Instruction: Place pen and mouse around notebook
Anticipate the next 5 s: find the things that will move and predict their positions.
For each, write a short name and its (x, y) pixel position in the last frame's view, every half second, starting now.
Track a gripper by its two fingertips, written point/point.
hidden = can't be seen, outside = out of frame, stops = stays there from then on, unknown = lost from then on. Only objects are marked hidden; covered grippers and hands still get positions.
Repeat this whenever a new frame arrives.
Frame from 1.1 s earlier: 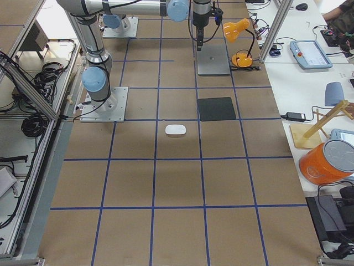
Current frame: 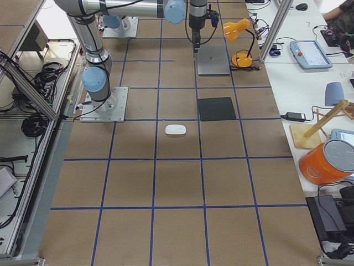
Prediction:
white computer mouse: (175, 130) (175, 130) (175, 130) (175, 130) (175, 130) (175, 130) (177, 129) (184, 124) (201, 111) (212, 105) (216, 106)
pink pen: hidden hidden (178, 9) (178, 9) (178, 9) (178, 9) (178, 9) (179, 11) (181, 14) (181, 24) (181, 38)
right gripper: (196, 53)/(196, 49) (192, 69)/(193, 65) (188, 85)/(189, 81) (184, 102)/(185, 97) (179, 120)/(180, 113) (175, 136)/(176, 128) (177, 135)/(178, 128) (185, 129)/(186, 123) (201, 117)/(202, 110) (213, 110)/(213, 103) (218, 105)/(218, 99)
left gripper: outside outside outside outside outside (180, 11)/(180, 8) (180, 11)/(180, 9) (181, 12)/(180, 10) (183, 14)/(182, 12) (184, 24)/(182, 22) (184, 37)/(181, 36)

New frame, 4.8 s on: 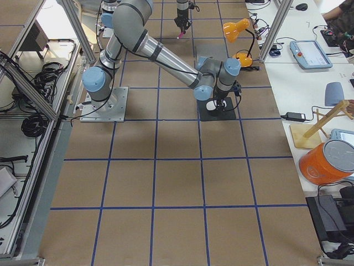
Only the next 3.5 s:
pink pen: (181, 34) (181, 42) (181, 51) (181, 59) stops
right gripper: (217, 110)/(217, 103) (218, 98)/(218, 92) (219, 87)/(218, 81) (220, 75)/(219, 70) (212, 62)/(212, 57) (205, 49)/(205, 45) (204, 51)/(204, 47) (203, 52)/(203, 48)
left gripper: (184, 34)/(181, 33) (184, 41)/(181, 40) (184, 49)/(181, 48) (184, 56)/(180, 55) (188, 43)/(181, 41) (192, 32)/(183, 28) outside outside

